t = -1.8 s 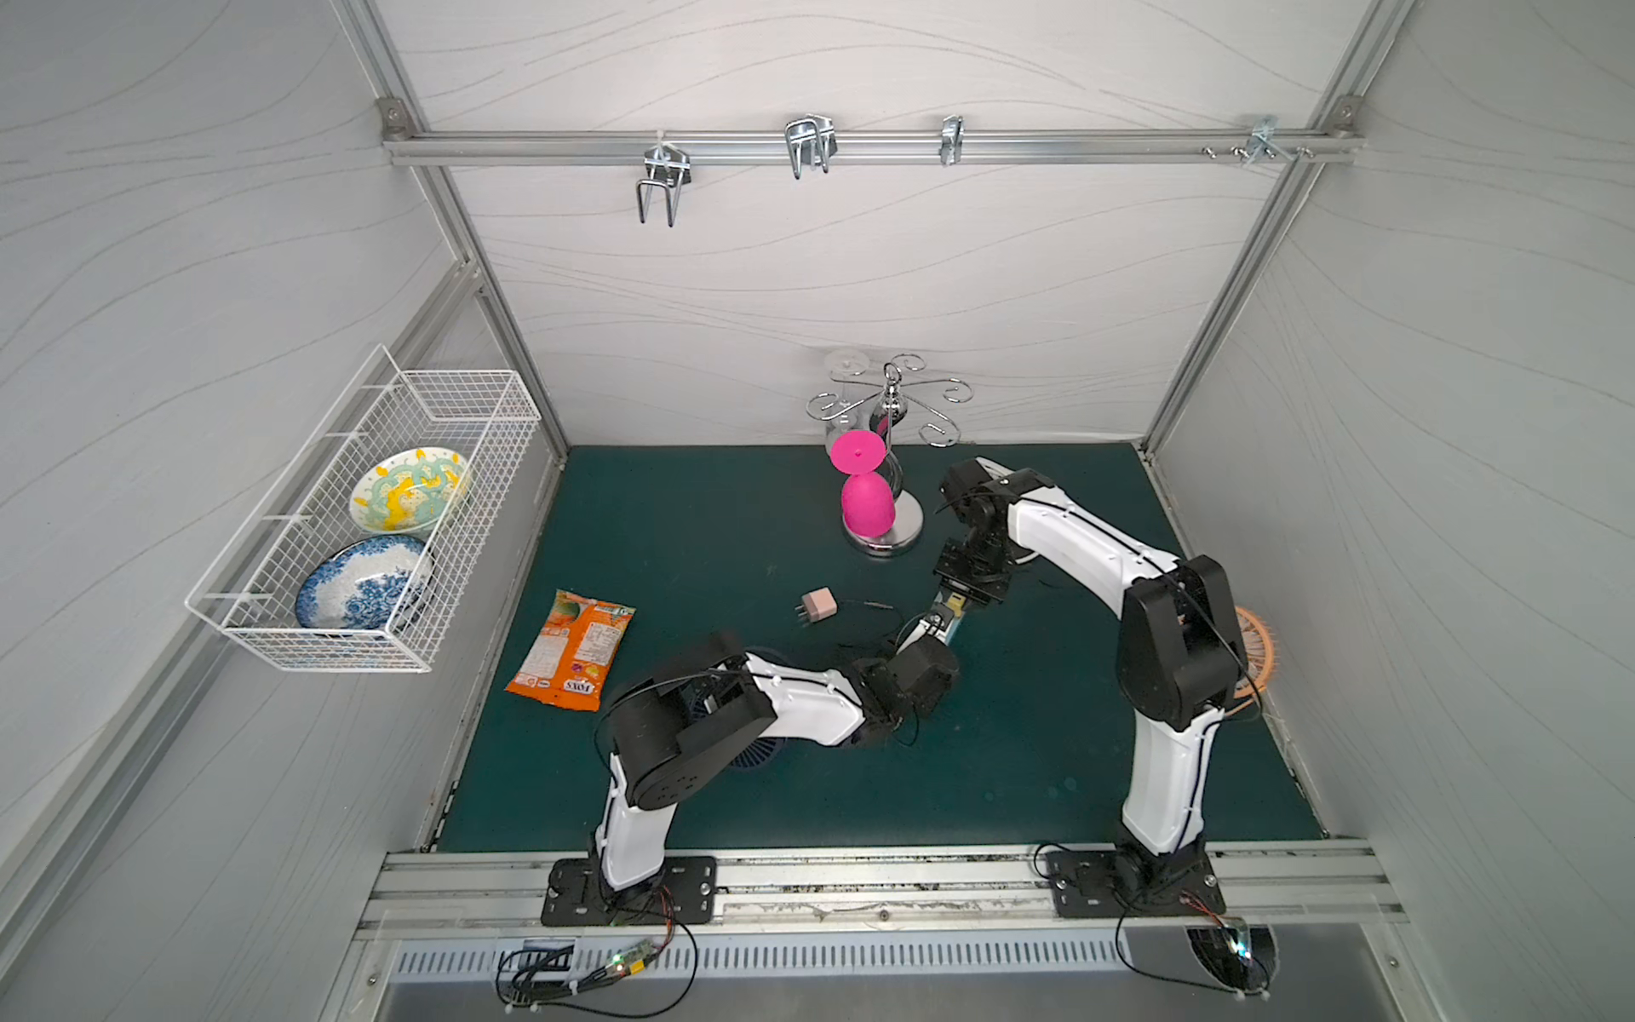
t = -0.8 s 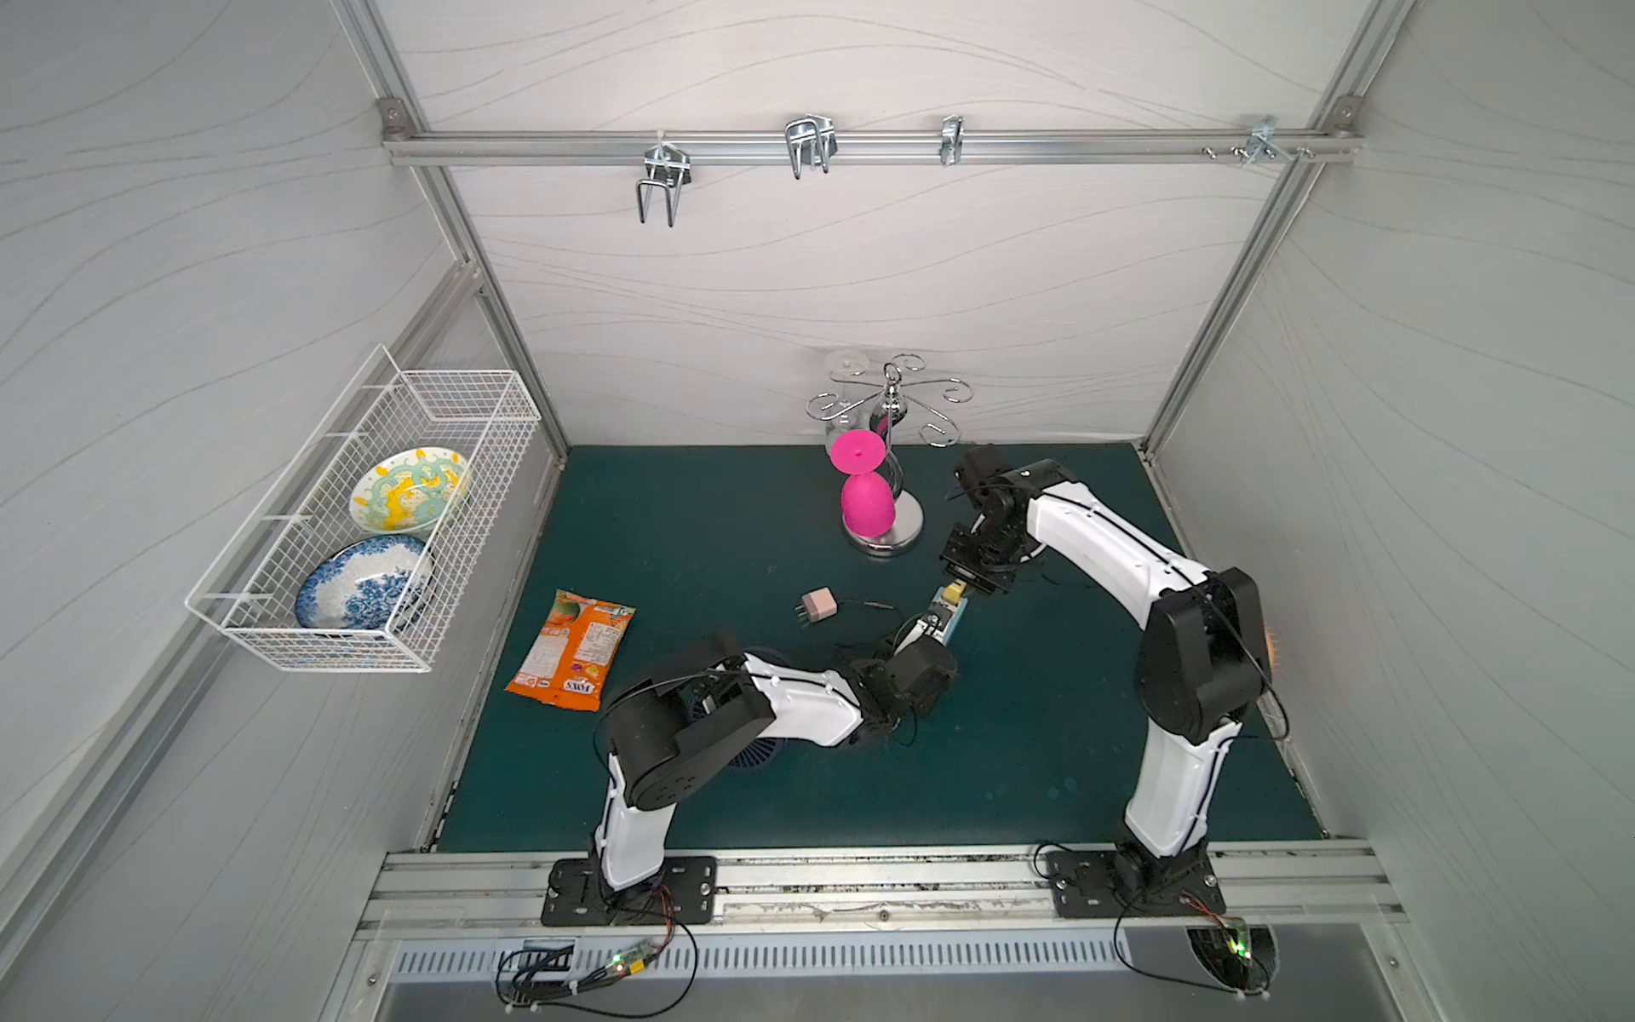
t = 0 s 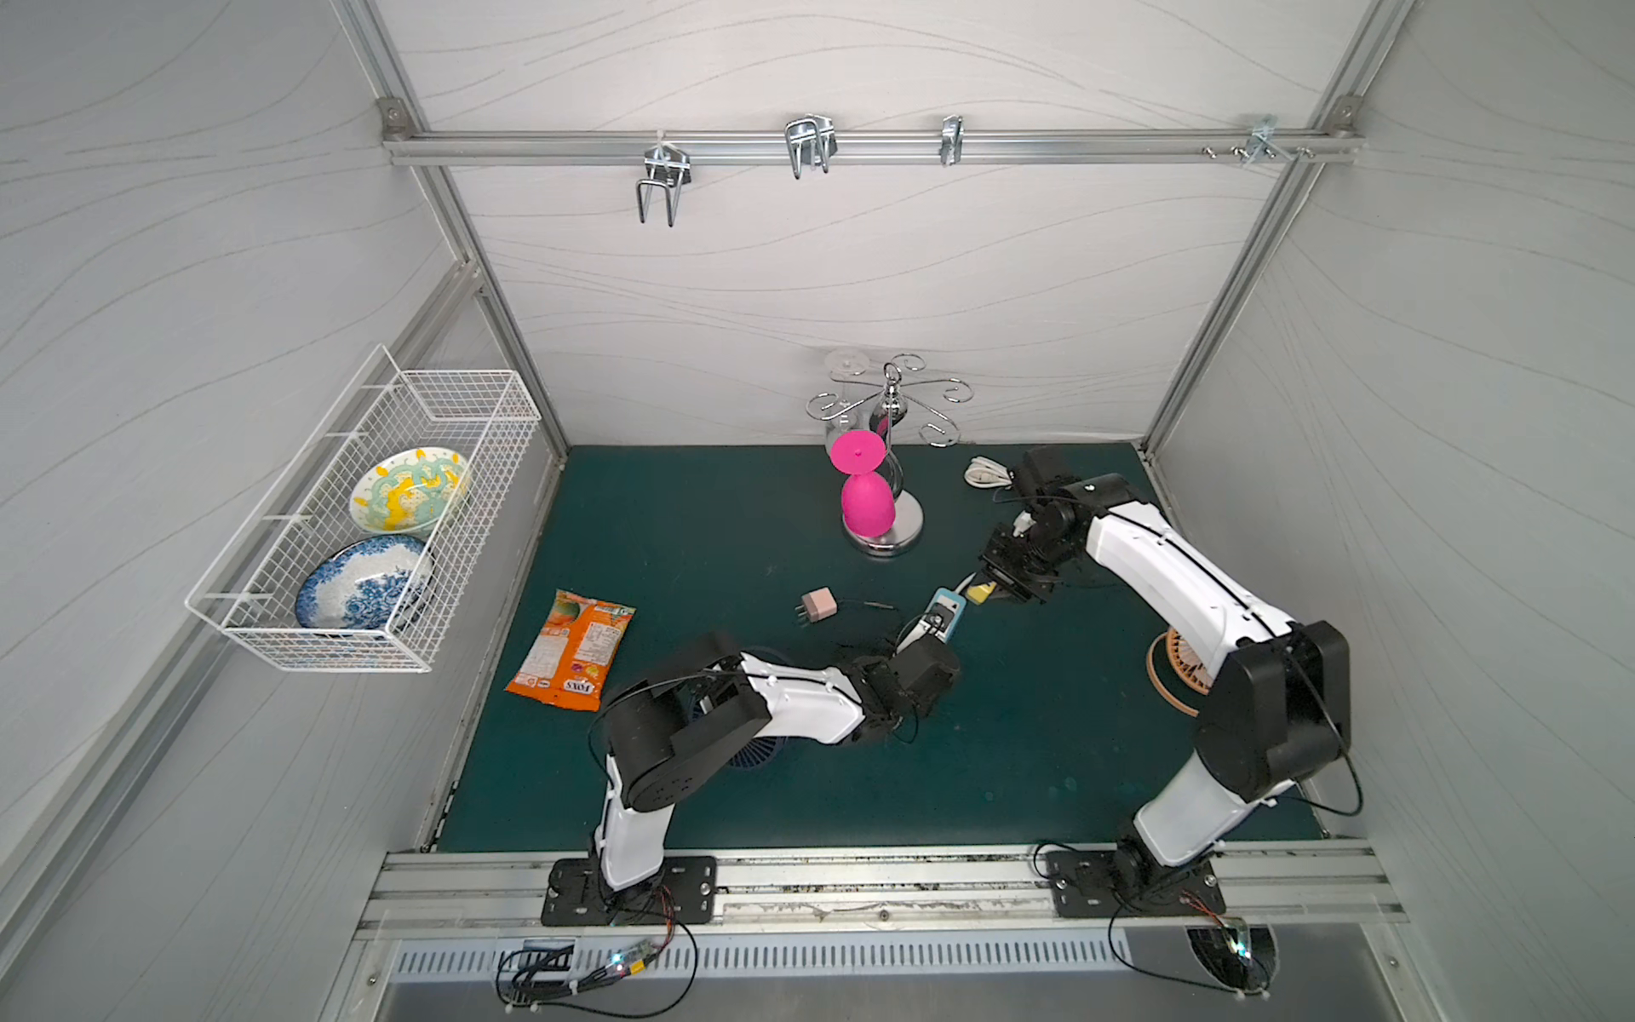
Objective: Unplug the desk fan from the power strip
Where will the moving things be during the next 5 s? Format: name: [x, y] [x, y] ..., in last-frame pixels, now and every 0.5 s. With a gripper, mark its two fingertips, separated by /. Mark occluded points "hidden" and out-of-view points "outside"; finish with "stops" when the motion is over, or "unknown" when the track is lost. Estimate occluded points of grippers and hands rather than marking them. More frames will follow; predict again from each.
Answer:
yellow plug adapter: [981, 590] [1045, 588] [1028, 618] [1005, 646] [988, 661] stops
left gripper: [902, 662]/[932, 680] [889, 649]/[950, 680] [852, 646]/[917, 676] [822, 646]/[890, 675] [809, 648]/[879, 673] [799, 643]/[874, 669] [754, 606]/[833, 623] [669, 561]/[745, 565] [617, 585]/[687, 588] [623, 606]/[694, 607] [628, 608]/[700, 608]
right gripper: [991, 598]/[978, 580] [1050, 598]/[1047, 577] [1032, 628]/[1032, 607] [1006, 656]/[1010, 635] [989, 673]/[993, 650] [1001, 679]/[997, 648] [1046, 639]/[1031, 601] [1108, 576]/[1077, 547] [1138, 594]/[1086, 580] [1128, 609]/[1070, 599] [1121, 606]/[1060, 599]

